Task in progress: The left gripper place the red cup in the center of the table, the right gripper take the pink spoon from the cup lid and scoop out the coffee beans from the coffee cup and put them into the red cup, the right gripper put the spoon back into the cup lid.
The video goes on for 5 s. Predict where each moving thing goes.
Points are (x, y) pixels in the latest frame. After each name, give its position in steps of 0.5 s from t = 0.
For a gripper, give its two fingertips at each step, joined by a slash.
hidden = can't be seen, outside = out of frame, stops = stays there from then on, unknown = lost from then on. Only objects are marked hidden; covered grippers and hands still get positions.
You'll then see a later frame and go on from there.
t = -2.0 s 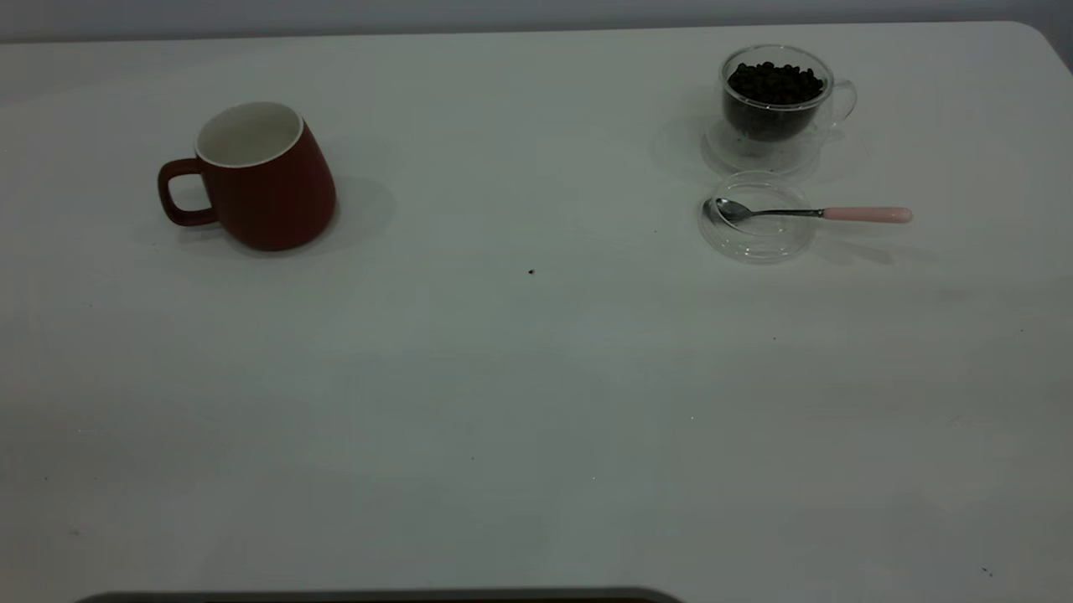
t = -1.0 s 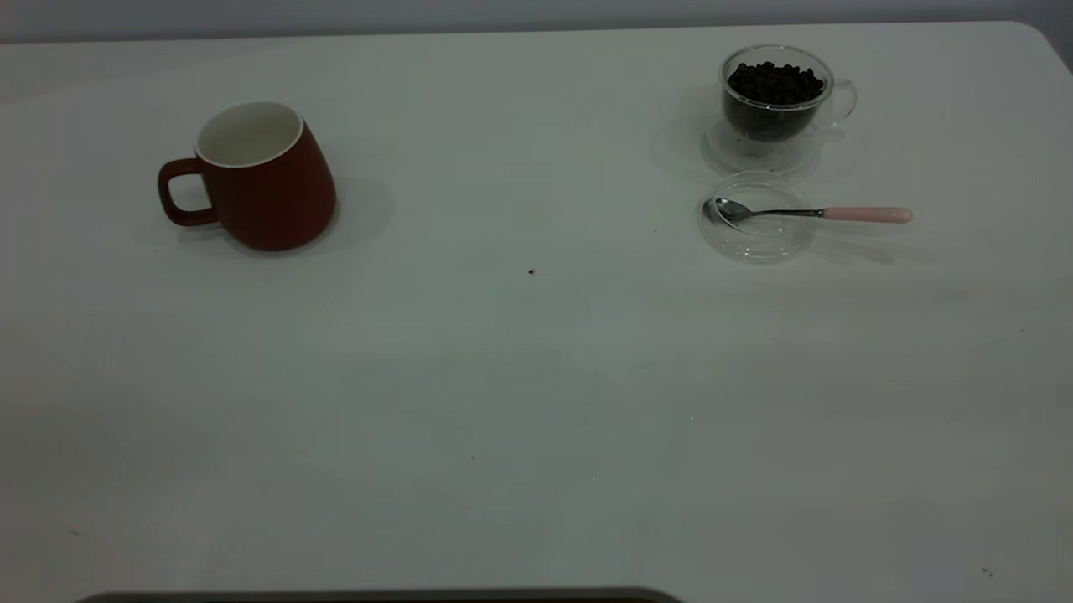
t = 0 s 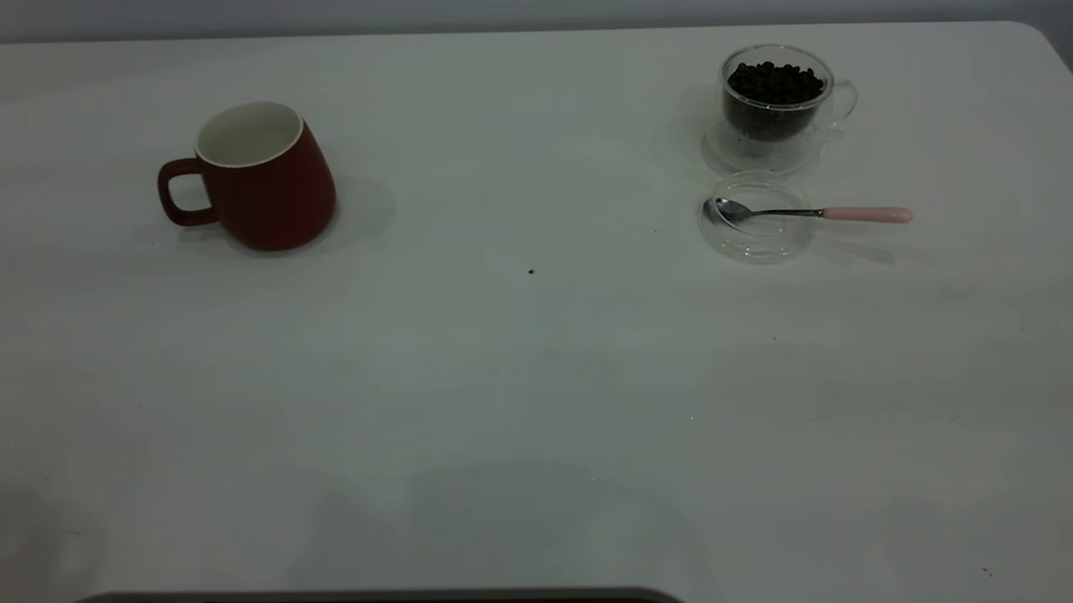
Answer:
red cup: (257, 176) (257, 176) (257, 176) (257, 176) (257, 176) (319, 175) (402, 182) (447, 188) stops
robot's left gripper: outside outside (50, 79)/(109, 116) (148, 141)/(175, 180) (184, 144)/(195, 191) (255, 137)/(256, 185) (349, 141)/(354, 189) (393, 145)/(400, 193) (335, 98)/(347, 144) outside outside

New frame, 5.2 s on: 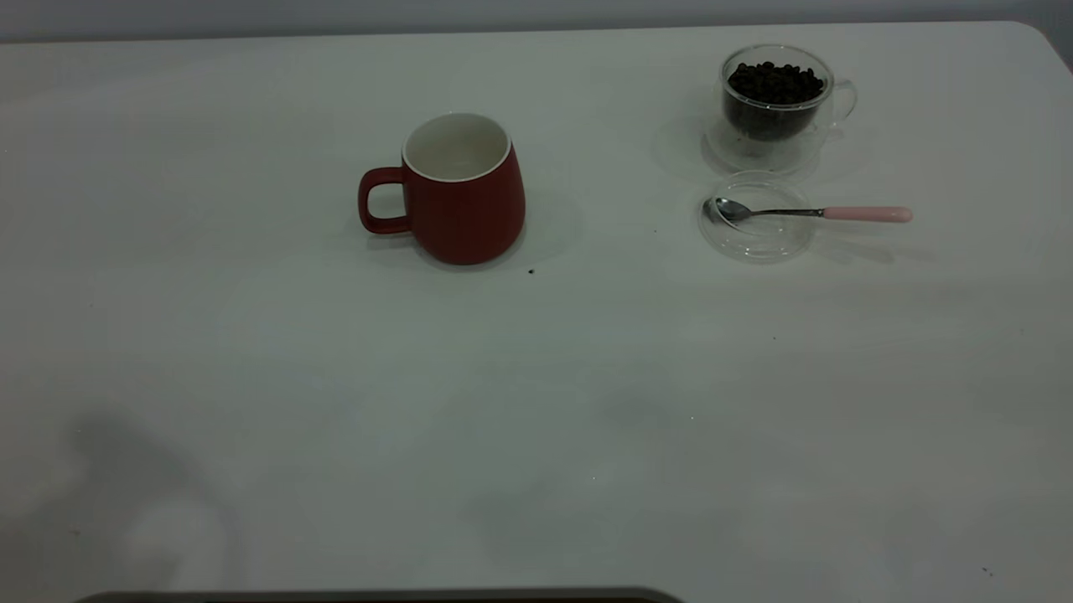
robot's right gripper: outside outside outside outside outside outside (999, 13)/outside (926, 148)/(982, 175) (957, 145)/(985, 188) (916, 171)/(931, 219) (856, 195)/(872, 243)

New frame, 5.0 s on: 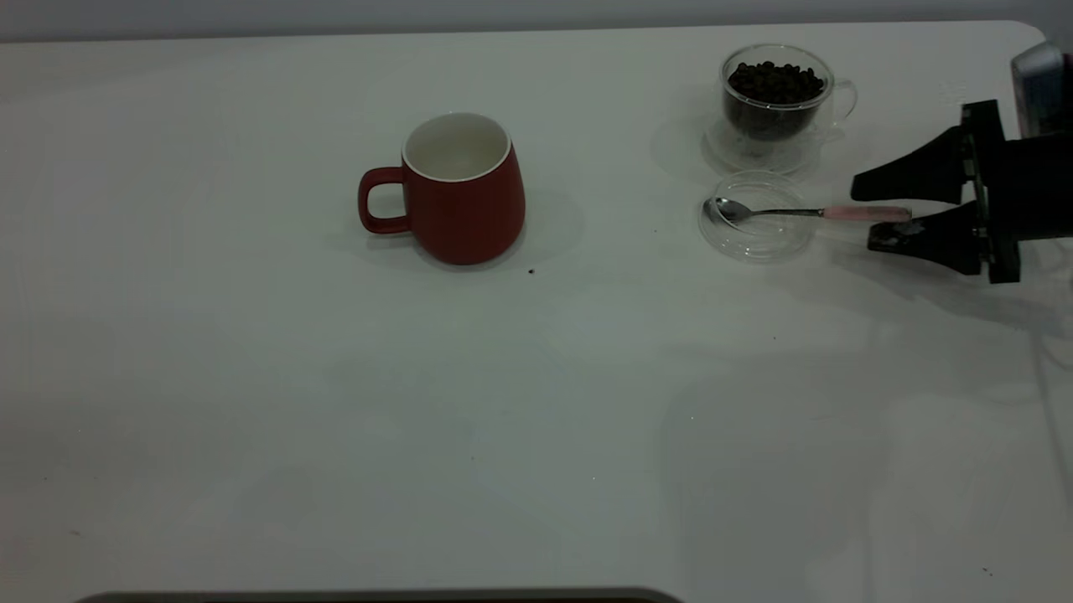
pink-handled spoon: (810, 213) (808, 211) (824, 194) (826, 121) (827, 71) (846, 76) (854, 73) (883, 51) (894, 41) (882, 48) (839, 50)
spoonful of coffee beans: (773, 80) (773, 80) (773, 80) (773, 80) (770, 81) (765, 82) (769, 82) (792, 59) (801, 43) (792, 48) (748, 53)
robot's right gripper: (856, 195)/(872, 243) (845, 197)/(860, 236) (854, 211)/(857, 220) (921, 151)/(924, 159) (910, 9)/(915, 16) (896, 73)/(901, 81) (906, 66)/(910, 75) (943, 54)/(945, 66) (957, 28)/(958, 40) (942, 53)/(942, 65) (920, 50)/(920, 62)

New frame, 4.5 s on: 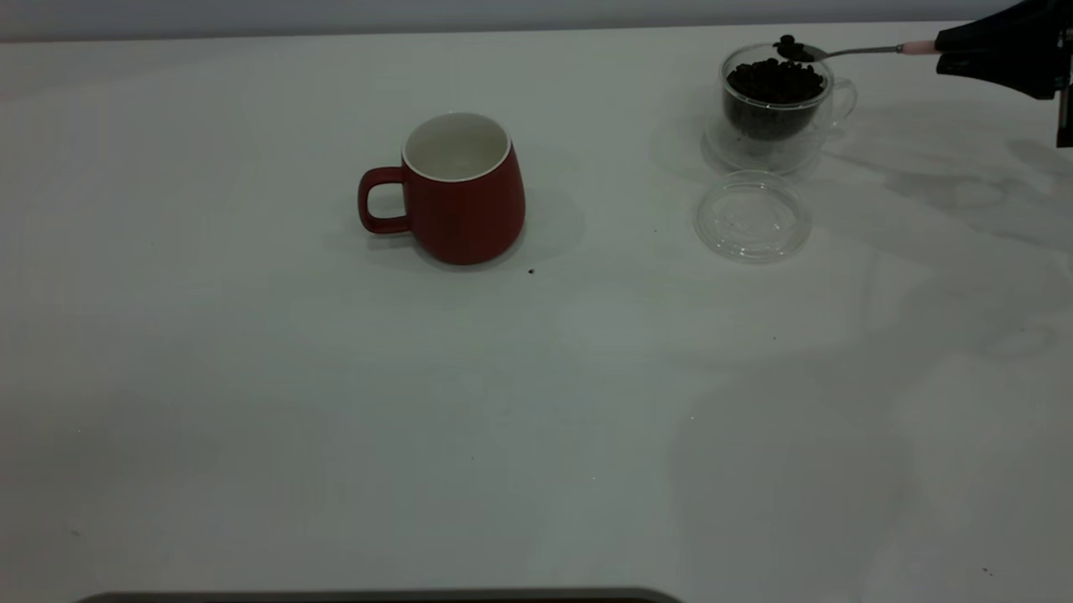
pink-handled spoon: (882, 49) (837, 50) (779, 53) (676, 61) (577, 81) (534, 87) (535, 68) (621, 97) (722, 137) (818, 176) (812, 189)
spoonful of coffee beans: (791, 49) (747, 53) (687, 60) (582, 73) (480, 97) (438, 104) hidden hidden hidden hidden hidden
robot's right gripper: (942, 53)/(942, 65) (918, 50)/(918, 62) (842, 51)/(843, 63) (731, 57)/(734, 69) (637, 70)/(641, 81) (590, 72)/(594, 83) (590, 61)/(596, 67) (645, 27)/(649, 31) (909, 71)/(912, 77) (886, 168)/(889, 174) (871, 189)/(875, 196)

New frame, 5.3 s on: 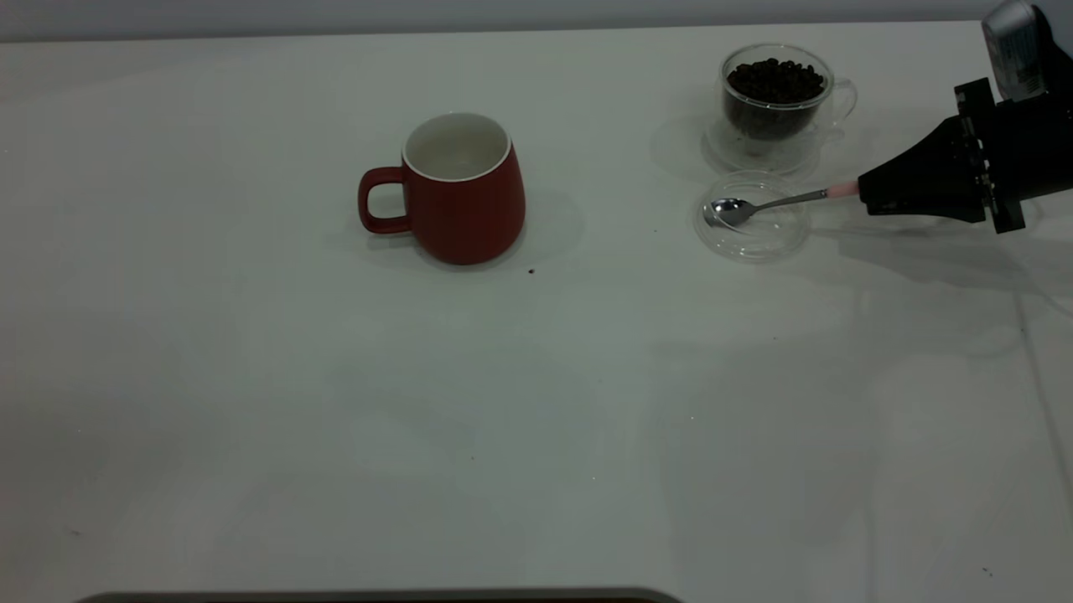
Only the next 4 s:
robot's right gripper: (864, 195)/(868, 202) (858, 184)/(874, 214) (860, 185)/(886, 216) (870, 138)/(899, 167) outside outside outside outside outside

